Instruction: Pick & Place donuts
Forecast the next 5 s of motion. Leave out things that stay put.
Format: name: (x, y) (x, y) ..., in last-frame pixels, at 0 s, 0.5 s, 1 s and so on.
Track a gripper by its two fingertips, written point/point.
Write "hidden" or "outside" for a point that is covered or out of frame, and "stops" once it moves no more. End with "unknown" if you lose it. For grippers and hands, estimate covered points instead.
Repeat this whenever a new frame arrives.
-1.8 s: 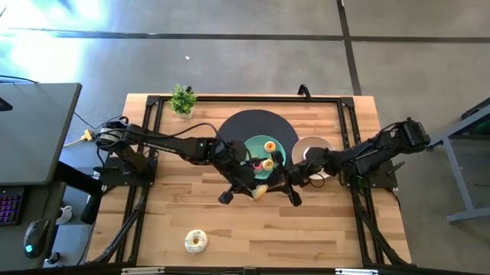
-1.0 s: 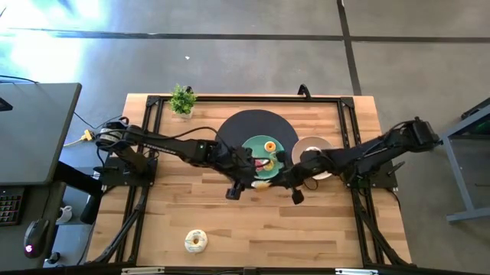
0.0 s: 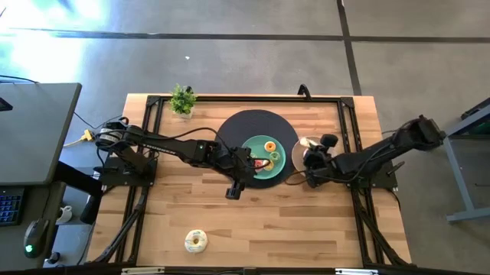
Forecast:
white donut with sprinkles: (196, 241) (196, 241) (196, 241) (196, 241) (196, 241) (196, 241) (196, 241) (198, 240) (213, 233) (239, 218) (243, 211)
robot's left gripper: (257, 175)/(254, 186) (256, 177)/(253, 188) (255, 177)/(252, 189) (241, 177)/(237, 188) (209, 174)/(207, 183) (196, 200)/(196, 205) (196, 222)/(195, 231) (195, 232)/(195, 241) (216, 229)/(216, 229) (241, 211)/(241, 213) (243, 206)/(243, 207)
robot's right gripper: (309, 145)/(310, 144) (306, 149)/(307, 146) (301, 152)/(303, 145) (277, 177)/(278, 169) (263, 190)/(263, 182) (259, 191)/(259, 182) (261, 197)/(258, 189) (260, 198)/(257, 190) (255, 212)/(251, 206) stops

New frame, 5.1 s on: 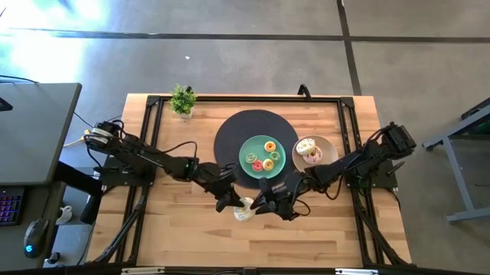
white donut with sprinkles: (244, 209) (246, 210) (254, 205) (284, 158) (314, 162) (331, 158) (327, 161) stops
robot's left gripper: (244, 205)/(244, 206) (245, 204)/(245, 206) (246, 195)/(246, 203) (246, 185)/(247, 194) (245, 188)/(246, 198) (245, 188)/(246, 198) (245, 191)/(245, 201) (244, 194)/(244, 204) stops
robot's right gripper: (256, 213)/(251, 209) (255, 213)/(252, 209) (258, 208)/(257, 207) (286, 162)/(286, 162) (315, 161)/(315, 161) (334, 156)/(334, 156) (330, 161)/(332, 159) (327, 164)/(330, 160) (323, 168)/(326, 163) stops

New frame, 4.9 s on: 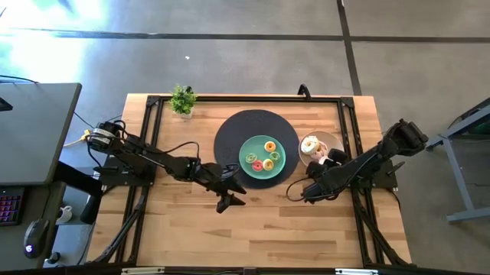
robot's left gripper: (246, 194)/(245, 204) (231, 179)/(228, 191) (193, 154)/(190, 167) (191, 154)/(189, 167) (179, 149)/(177, 162) (185, 152)/(183, 165) (186, 152)/(184, 166) (187, 155)/(184, 168) (192, 159)/(190, 172) (194, 157)/(193, 169) (194, 154)/(194, 167)
robot's right gripper: (325, 168)/(327, 164) (305, 160)/(307, 154) (310, 153)/(311, 149) (315, 154)/(315, 149) (316, 155)/(317, 150) (314, 165)/(314, 160) (312, 167)/(311, 162) (311, 165)/(311, 160) (311, 157)/(312, 152) (311, 159)/(311, 155) (312, 163)/(312, 158)

